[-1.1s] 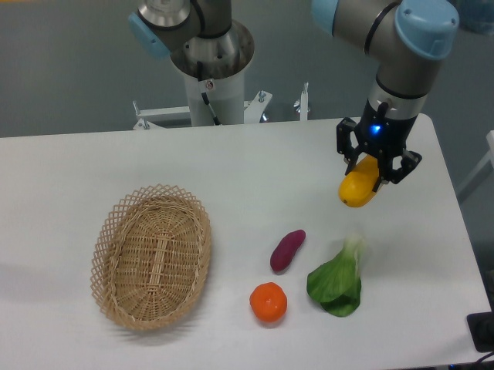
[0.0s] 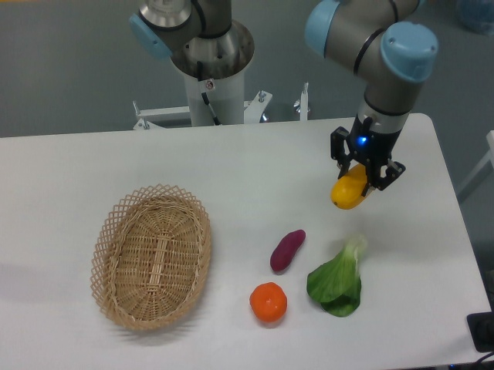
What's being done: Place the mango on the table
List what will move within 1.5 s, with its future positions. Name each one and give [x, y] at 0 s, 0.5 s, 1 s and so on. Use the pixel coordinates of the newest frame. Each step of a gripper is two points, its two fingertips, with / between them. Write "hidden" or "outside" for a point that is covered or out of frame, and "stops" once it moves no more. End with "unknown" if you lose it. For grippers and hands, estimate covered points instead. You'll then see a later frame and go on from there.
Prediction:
yellow mango: [350, 187] [334, 197] [306, 200] [303, 203]
black robot gripper: [341, 177]/[366, 192] [327, 189]/[348, 202] [300, 192]/[321, 206] [294, 194]/[321, 211]

